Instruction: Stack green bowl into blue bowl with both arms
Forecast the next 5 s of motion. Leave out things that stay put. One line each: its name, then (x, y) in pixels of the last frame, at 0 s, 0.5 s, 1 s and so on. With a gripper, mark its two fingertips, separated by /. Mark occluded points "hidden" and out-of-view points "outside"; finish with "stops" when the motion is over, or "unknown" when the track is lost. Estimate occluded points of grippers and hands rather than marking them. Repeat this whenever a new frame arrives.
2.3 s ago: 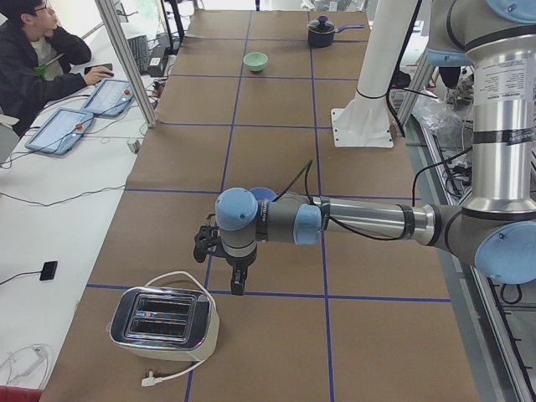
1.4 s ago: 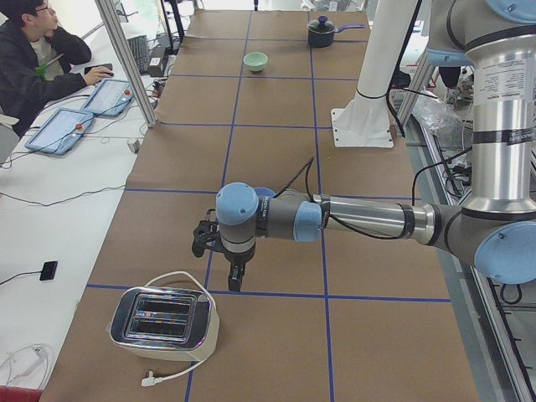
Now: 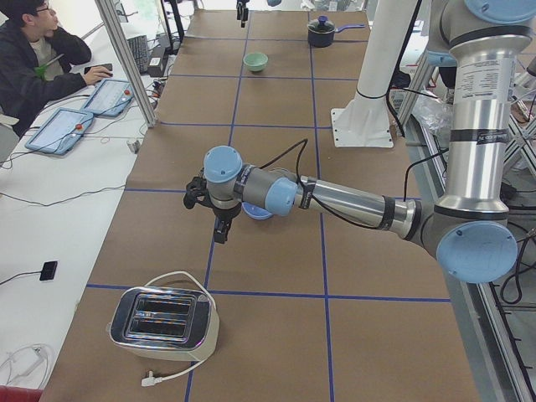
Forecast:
blue bowl: (260, 203) (260, 203) (260, 203) (260, 203) (252, 183) (247, 154) (250, 133) (256, 123) (259, 120) stops
robot's left gripper: (225, 237)/(235, 212) (240, 226)/(248, 205) (250, 223)/(258, 204) (250, 223)/(256, 209) (251, 206)/(252, 205) (243, 166)/(243, 166) (251, 139)/(251, 138) (257, 131)/(257, 131) (262, 130)/(262, 129) (261, 130)/(261, 126) (246, 138)/(248, 122)

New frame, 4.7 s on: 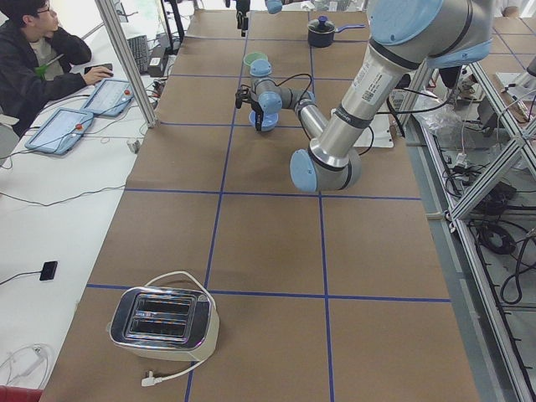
green bowl: (255, 61) (255, 61) (255, 61) (255, 61) (255, 61) (252, 62) (248, 63) (246, 68) (250, 81) (261, 100) (262, 109)
robot's left gripper: (256, 131)/(258, 122) (234, 149)/(238, 131) (208, 197)/(219, 177) (199, 256)/(215, 229) (208, 298)/(224, 267) (214, 305)/(229, 273) (218, 308)/(233, 276) (235, 310)/(243, 277) (244, 309)/(249, 276) stops
robot's right gripper: (244, 40)/(240, 33) (246, 42)/(242, 35) (252, 49)/(247, 42) (255, 55)/(250, 48) (256, 61)/(251, 54) (254, 62)/(253, 60) (251, 63)/(250, 63) (244, 67)/(244, 67) (252, 81)/(252, 80) (263, 102)/(263, 101) (263, 110)/(263, 109)

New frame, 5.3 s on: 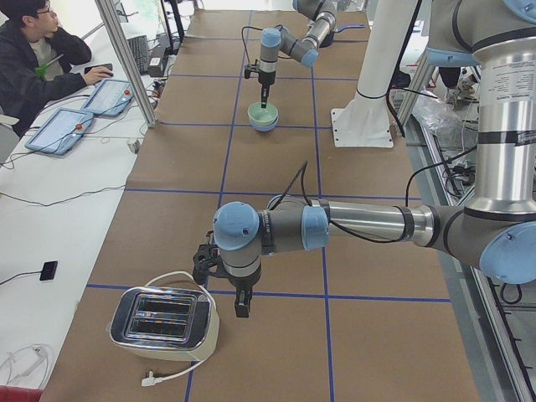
robot's left gripper: (245, 310)/(250, 276) (245, 310)/(250, 276) (245, 309)/(250, 276) (245, 309)/(250, 276) (244, 307)/(247, 274) (235, 303)/(241, 270) stops
robot's right gripper: (264, 111)/(264, 110) (264, 112)/(264, 111) (263, 113)/(263, 109) (252, 103)/(254, 95) (229, 69)/(230, 61) (229, 36)/(228, 28) (248, 19)/(248, 11) (261, 13)/(260, 5) stops

